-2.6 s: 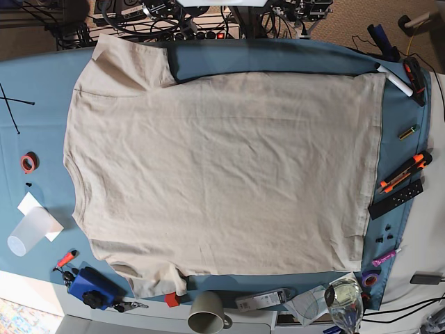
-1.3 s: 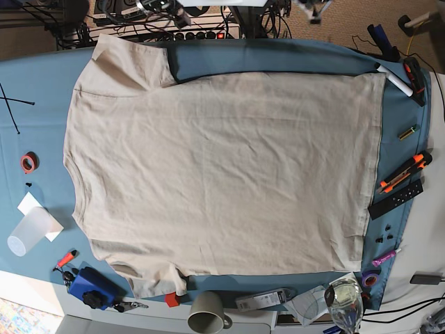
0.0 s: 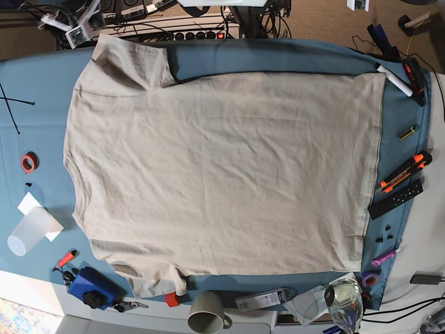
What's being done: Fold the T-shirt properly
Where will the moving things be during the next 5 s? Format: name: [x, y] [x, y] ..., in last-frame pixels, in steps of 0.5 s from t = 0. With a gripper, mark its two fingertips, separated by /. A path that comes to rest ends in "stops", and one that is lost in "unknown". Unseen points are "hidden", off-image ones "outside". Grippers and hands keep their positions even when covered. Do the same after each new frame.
robot's left gripper: outside [336, 8]/[336, 8] [336, 8]/[336, 8] [338, 9]/[338, 9] [338, 15]/[338, 15] [338, 15]/[338, 15] [339, 16]/[338, 16] [339, 22]/[338, 22] [354, 71]/[341, 71] [384, 95]/[372, 98] [391, 102]/[385, 104]
robot's right gripper: [99, 16]/[98, 16] [76, 35]/[75, 35] [66, 42]/[46, 47] [105, 43]/[87, 47] [90, 38]/[75, 40] [99, 37]/[86, 36] [122, 40]/[109, 41] [125, 36]/[124, 36] [112, 46]/[111, 46] [113, 42]/[112, 43] [113, 41]/[112, 41]

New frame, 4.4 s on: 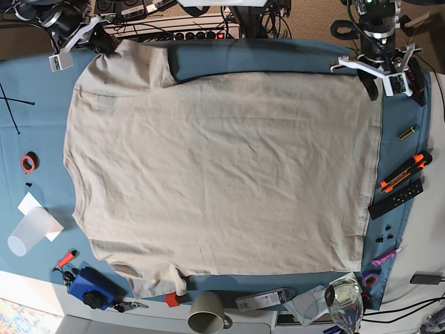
beige T-shirt: [216, 173] [216, 173] [216, 173] [216, 173] [216, 173] [216, 173] [216, 173] [216, 168] [218, 157] [220, 146] [221, 148]
robot's left gripper: [386, 96]/[374, 99] [390, 103]/[384, 105] [388, 106]/[379, 108] [393, 112]/[382, 113] [391, 98]/[370, 100] [379, 94]/[363, 97] [366, 92]/[365, 93] [377, 84]/[376, 84] [388, 64]/[387, 64] [398, 65]/[397, 65] [396, 76]/[395, 76]
robot's right gripper: [113, 43]/[112, 43] [113, 41]/[112, 41] [113, 41]/[112, 41] [114, 39]/[113, 39] [114, 38]/[113, 38] [114, 38]/[113, 38] [112, 48]/[111, 48] [84, 50]/[83, 50] [79, 23]/[79, 23] [68, 31]/[68, 31] [81, 50]/[80, 50]

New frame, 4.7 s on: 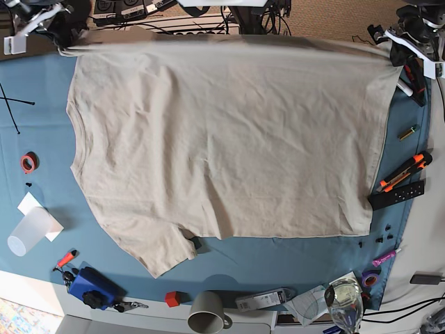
beige T-shirt: [221, 141] [220, 152] [219, 162] [218, 169] [215, 171] stops
robot's left gripper: [398, 66]/[397, 66] [397, 86]/[396, 86] [407, 111]/[406, 111] [392, 134]/[391, 135] [383, 155]/[382, 155] [383, 166]/[382, 166] [399, 167]/[383, 168] [403, 188]/[387, 189] [409, 188]/[386, 190] [410, 193]/[387, 195] [391, 196]/[365, 197]
robot's right gripper: [72, 36]/[71, 36] [77, 64]/[76, 64] [78, 91]/[77, 91] [73, 113]/[72, 113] [75, 128]/[74, 128] [88, 143]/[87, 143] [67, 157]/[58, 156] [51, 173]/[42, 172] stops

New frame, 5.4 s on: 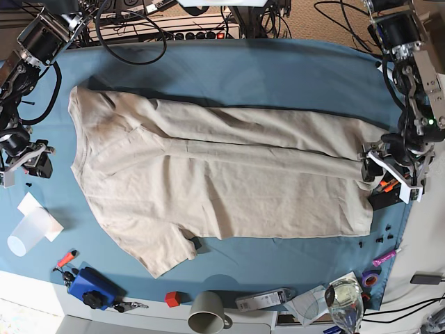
beige T-shirt: [215, 174] [215, 174] [215, 174] [215, 174] [215, 174] [215, 174] [215, 172] [216, 170] [215, 155] [214, 142] [213, 136]
robot's left gripper: [392, 179]/[365, 181] [400, 151]/[373, 153] [387, 143]/[368, 147] [376, 141]/[368, 142] [366, 139]/[358, 139] [366, 140]/[359, 140] [366, 140]/[359, 140] [366, 137]/[365, 137] [374, 122]/[373, 122] [380, 96]/[379, 96] [390, 95]/[376, 95]
robot's right gripper: [53, 168]/[44, 167] [55, 166]/[47, 165] [37, 150]/[29, 148] [41, 141]/[33, 138] [69, 117]/[62, 114] [79, 102]/[72, 99] [104, 107]/[96, 105] [93, 107]/[91, 106] [80, 90]/[79, 90] [59, 82]/[58, 82] [66, 81]/[59, 80]

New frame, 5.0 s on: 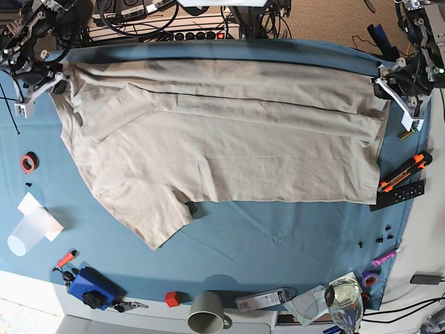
beige T-shirt: [213, 136] [212, 136] [208, 129] stops
robot's left gripper: [390, 95]/[376, 95] [394, 112]/[378, 110] [394, 106]/[379, 105] [394, 106]/[379, 105] [396, 107]/[381, 105] [397, 110]/[381, 108] [397, 110]/[381, 108] [396, 110]/[381, 108] [393, 111]/[378, 109] stops
robot's right gripper: [66, 81]/[59, 80] [54, 87]/[46, 87] [62, 53]/[47, 54] [57, 60]/[43, 60] [46, 70]/[31, 70] [23, 137]/[8, 134] [68, 194]/[53, 194] [99, 213]/[85, 214] [108, 192]/[95, 193] [107, 183]/[106, 183] [110, 169]/[110, 169]

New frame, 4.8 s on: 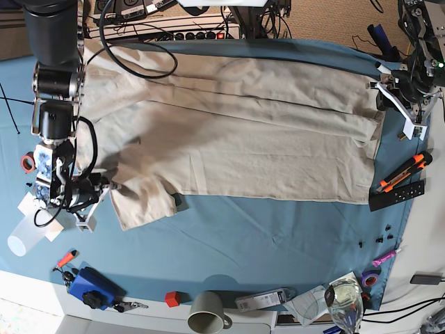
robot's left gripper: [393, 112]/[378, 110] [394, 116]/[379, 114] [394, 116]/[379, 114] [394, 116]/[379, 114] [407, 151]/[391, 150] [382, 196]/[361, 193] [370, 192]/[351, 192] [355, 196]/[344, 195] [352, 196]/[351, 196] [353, 207]/[352, 207] [358, 200]/[357, 200]
robot's right gripper: [109, 178]/[109, 178] [111, 159]/[111, 159] [108, 181]/[97, 183] [94, 200]/[83, 200] [122, 189]/[111, 189] [132, 190]/[121, 189] [131, 188]/[120, 188] [129, 189]/[121, 189] [123, 192]/[123, 192] [111, 221]/[110, 221] [90, 213]/[89, 213]

